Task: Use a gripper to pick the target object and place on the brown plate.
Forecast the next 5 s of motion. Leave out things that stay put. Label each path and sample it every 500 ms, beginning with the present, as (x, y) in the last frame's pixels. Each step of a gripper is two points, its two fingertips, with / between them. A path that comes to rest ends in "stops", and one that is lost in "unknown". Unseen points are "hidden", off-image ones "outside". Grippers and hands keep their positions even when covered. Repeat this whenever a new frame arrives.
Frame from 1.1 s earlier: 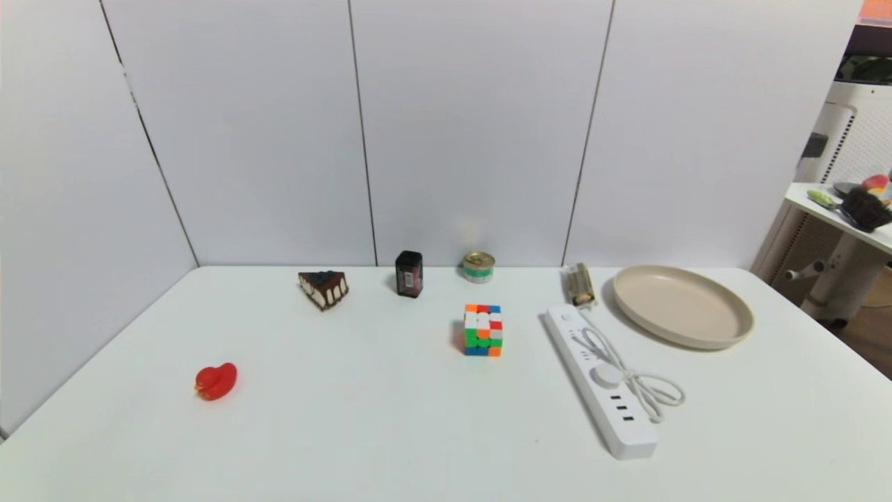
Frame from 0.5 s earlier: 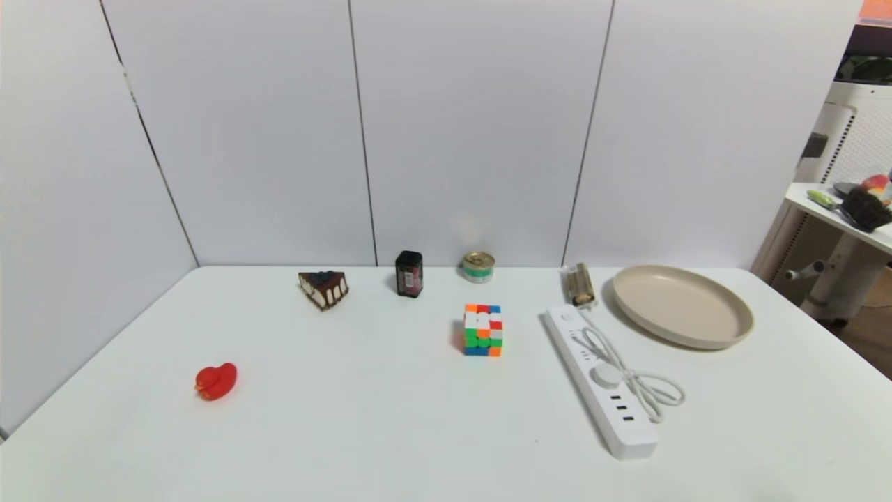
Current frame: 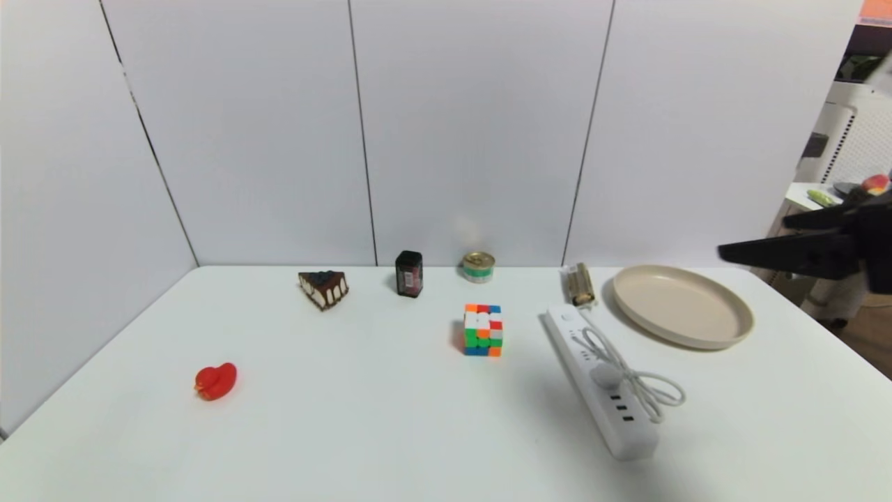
white power strip with cord: (604, 379) (604, 379) (604, 379) (604, 379) (605, 380) (614, 379) (626, 356) (662, 277) (677, 248) (672, 263) (677, 293)
robot's right gripper: (721, 258)/(787, 228) (570, 287)/(630, 278) (561, 327)/(623, 322) (568, 362)/(631, 357) (568, 374)/(629, 368) (587, 378)/(617, 375) (595, 355)/(627, 352) (640, 259)/(671, 258) (655, 250)/(682, 249) (647, 267)/(673, 265) (644, 271)/(683, 269)

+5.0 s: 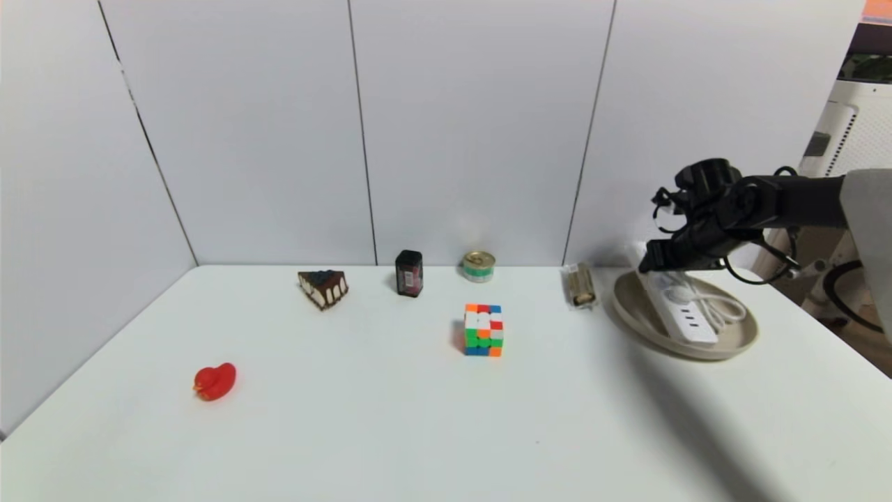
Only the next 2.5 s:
robot's right gripper: (644, 271)/(683, 269) (663, 242)/(719, 239) (737, 233)/(819, 229) (858, 386)/outside outside outside

